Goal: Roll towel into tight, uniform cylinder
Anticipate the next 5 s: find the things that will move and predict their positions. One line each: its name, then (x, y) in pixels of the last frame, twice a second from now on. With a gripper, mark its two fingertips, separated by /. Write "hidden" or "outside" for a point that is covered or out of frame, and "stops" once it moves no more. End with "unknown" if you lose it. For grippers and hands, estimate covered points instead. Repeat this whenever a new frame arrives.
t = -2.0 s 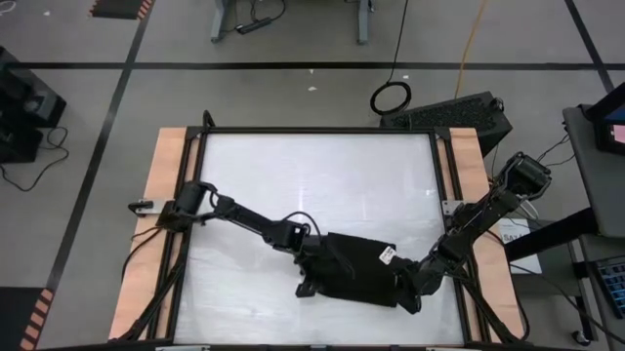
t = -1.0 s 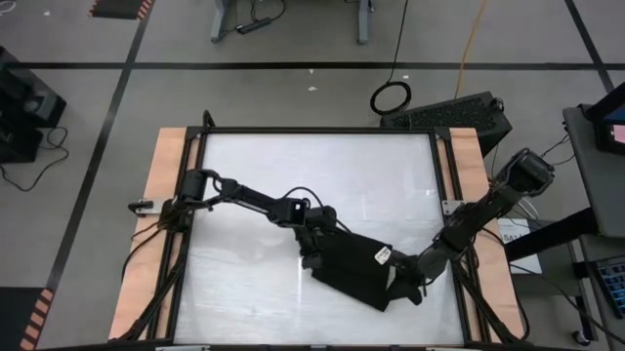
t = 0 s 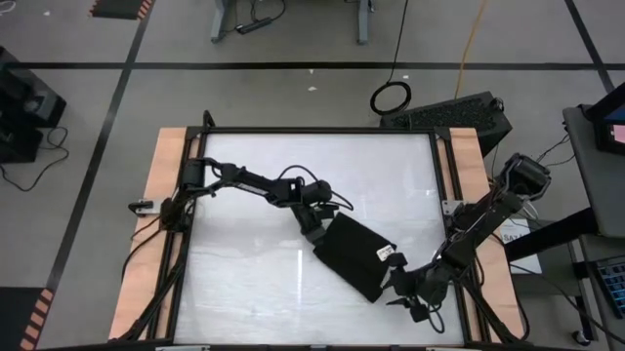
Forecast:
black towel with white tag: (355, 257) (355, 255) (355, 253) (354, 252) (353, 247) (353, 246) (353, 245) (356, 249) (353, 257) (352, 252) (350, 252)
robot's left gripper: (324, 251)/(324, 251) (325, 248)/(325, 248) (325, 247)/(325, 247) (325, 253)/(327, 256) (329, 240)/(327, 249) (332, 252)/(327, 263) (333, 252)/(328, 264) (331, 253)/(329, 263) (330, 268)/(330, 269) (334, 262)/(334, 263) (334, 259)/(334, 260)
robot's right gripper: (387, 304)/(382, 292) (380, 298)/(376, 284) (376, 287)/(376, 286) (378, 284)/(378, 283) (379, 278)/(379, 278) (377, 274)/(377, 274) (377, 273)/(377, 273) (378, 279)/(379, 277) (396, 310)/(391, 299) (383, 303)/(378, 289) (377, 292)/(373, 279)

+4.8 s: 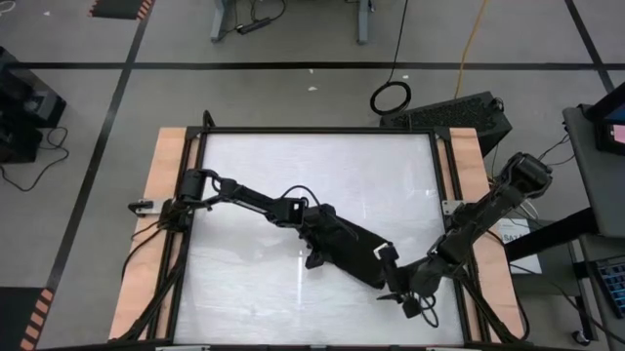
black towel with white tag: (352, 251) (348, 254) (345, 259) (342, 263) (347, 265) (348, 263) (349, 258) (351, 255) (350, 260) (349, 264) (347, 264)
robot's left gripper: (334, 260)/(334, 261) (333, 264)/(332, 264) (327, 268)/(327, 268) (323, 274)/(323, 275) (326, 273)/(325, 274) (330, 269)/(326, 277) (328, 271)/(322, 282) (332, 260)/(324, 275) (329, 258)/(325, 269) (324, 274)/(324, 275) (325, 266)/(325, 267)
robot's right gripper: (377, 298)/(372, 285) (376, 288)/(374, 275) (373, 283)/(374, 277) (377, 283)/(377, 283) (380, 279)/(380, 278) (379, 275)/(380, 275) (379, 274)/(379, 274) (378, 274)/(378, 274) (377, 278)/(377, 278) (386, 294)/(384, 284) (384, 298)/(378, 283)

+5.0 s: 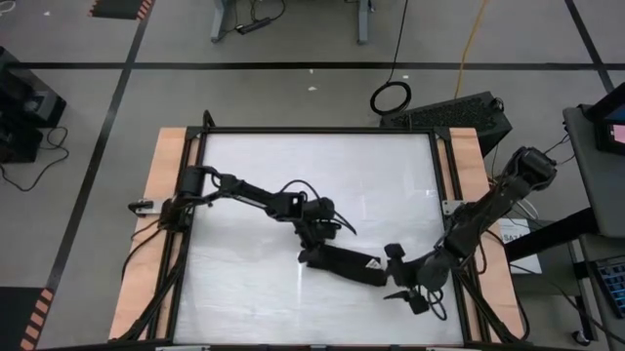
robot's right gripper: (384, 298)/(378, 283) (375, 285)/(371, 268) (372, 279)/(369, 262) (376, 273)/(374, 257) (374, 268)/(374, 265) (376, 278)/(376, 278) (372, 271)/(372, 271) (373, 264)/(373, 264) (374, 265)/(375, 264) (376, 263)/(376, 258) (374, 263)/(371, 254)

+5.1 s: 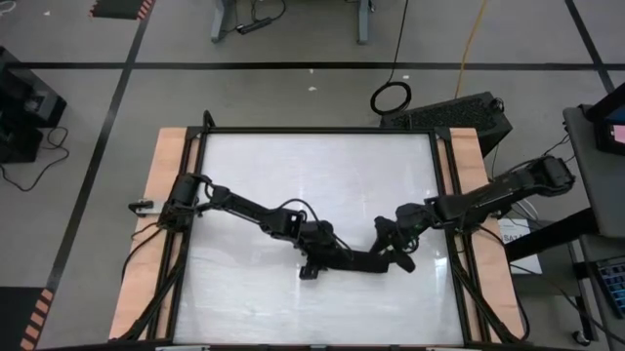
robot's left gripper: (327, 257)/(324, 270) (327, 255)/(324, 267) (326, 253)/(324, 266) (320, 235)/(317, 248) (291, 185)/(292, 201) (239, 174)/(244, 187) (233, 182)/(237, 190) (230, 173)/(237, 181) (233, 177)/(239, 186) (234, 173)/(240, 182) (238, 176)/(243, 186)
robot's right gripper: (373, 264)/(369, 256) (371, 271)/(368, 262) (372, 268)/(369, 258) (378, 250)/(373, 239) (428, 203)/(424, 191) (457, 193)/(452, 182) (442, 186)/(442, 175) (442, 166)/(443, 159) (404, 203)/(403, 195) (393, 216)/(393, 207) (394, 219)/(392, 211)

